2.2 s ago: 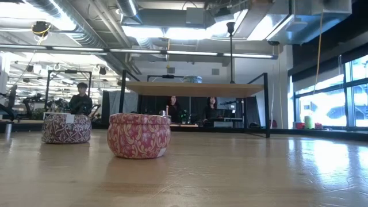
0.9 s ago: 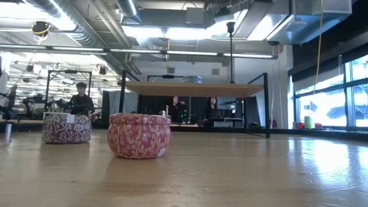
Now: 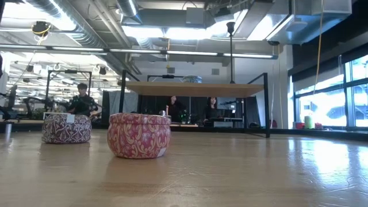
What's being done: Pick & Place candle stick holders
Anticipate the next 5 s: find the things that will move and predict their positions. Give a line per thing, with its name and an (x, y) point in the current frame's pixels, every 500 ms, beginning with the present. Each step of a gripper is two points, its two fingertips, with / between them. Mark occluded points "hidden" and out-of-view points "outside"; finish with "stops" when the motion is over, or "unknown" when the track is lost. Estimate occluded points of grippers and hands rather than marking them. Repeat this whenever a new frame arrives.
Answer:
gold candlestick holder: hidden hidden hidden hidden (171, 3) (175, 25) (168, 48) (162, 50) (155, 52) (154, 55) (158, 56)
robot's left gripper: outside outside outside outside outside (181, 17)/(181, 16) (169, 44)/(170, 43) (159, 48)/(159, 48) (159, 50)/(159, 50) (158, 52)/(158, 52) (162, 57)/(162, 57)

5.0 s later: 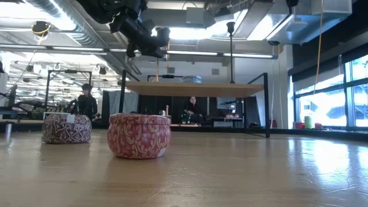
robot's left gripper: (162, 57)/(162, 57) (161, 57)/(161, 56) (160, 57)/(160, 57) (159, 58)/(160, 58) (158, 59)/(159, 59) (158, 64)/(159, 64) (158, 64)/(159, 64) (158, 63)/(159, 62) (156, 65)/(157, 65) (154, 65)/(160, 64) (149, 55)/(158, 53)

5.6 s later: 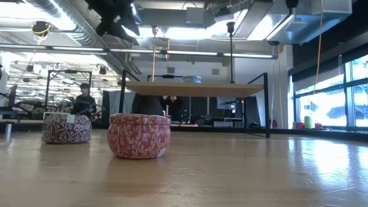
robot's left gripper: (132, 42)/(139, 36) (129, 39)/(133, 27) (117, 35)/(116, 19) (86, 28)/(79, 5) (83, 34)/(76, 12) (86, 44)/(76, 25) (93, 61)/(75, 51) (63, 93)/(44, 84) (62, 103)/(34, 96) (75, 116)/(39, 110) (84, 122)/(49, 120)
robot's right gripper: outside outside outside/(240, 1) outside/(224, 3) outside/(225, 3) outside/(234, 6) outside/(239, 21) (227, 6)/(232, 28) (225, 8)/(231, 34) (224, 14)/(233, 44) (224, 14)/(233, 44)

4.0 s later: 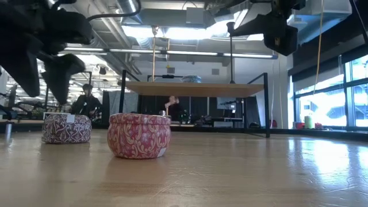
purple and white patterned candle tin: (66, 128) (66, 129) (66, 129) (64, 129) (67, 129) (91, 128) (128, 128) hidden hidden hidden hidden
robot's left gripper: (62, 103)/(34, 96) (75, 116)/(39, 110) (84, 122)/(49, 120) (86, 132)/(50, 130) (79, 138)/(42, 139) (74, 138)/(47, 140) (86, 120)/(70, 120) (84, 117)/(68, 113) (128, 94)/(103, 90) (142, 105)/(112, 102) (148, 123)/(119, 125)
robot's right gripper: (225, 8)/(231, 34) (224, 14)/(233, 44) (224, 14)/(233, 44) (224, 14)/(233, 43) (224, 14)/(233, 44) (224, 14)/(233, 44) (221, 14)/(232, 44) (221, 13)/(231, 43) (221, 14)/(232, 44) (223, 16)/(234, 46) (225, 22)/(237, 52)

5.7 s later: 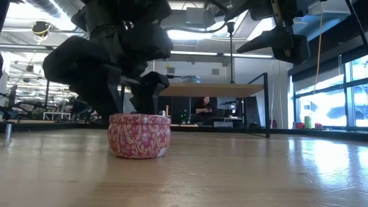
purple and white patterned candle tin: hidden hidden hidden hidden (139, 95) (157, 59) (170, 32) (170, 32) (169, 31) (167, 30) (166, 29)
robot's left gripper: (151, 131)/(120, 132) (146, 140)/(114, 142) (144, 152)/(113, 159) (139, 151)/(112, 156) (147, 116)/(128, 117) (177, 55)/(170, 44) (181, 45)/(175, 33) (183, 45)/(177, 34) (179, 47)/(172, 37) (177, 48)/(171, 39) (168, 37)/(160, 24)
robot's right gripper: (225, 22)/(237, 52) (225, 22)/(237, 52) (225, 22)/(237, 52) (225, 22)/(237, 52) (223, 25)/(239, 53) (198, 23)/(214, 51) (181, 18)/(190, 45) (173, 14)/(182, 42) (161, 15)/(170, 43) (163, 22)/(170, 39) (164, 14)/(169, 31)

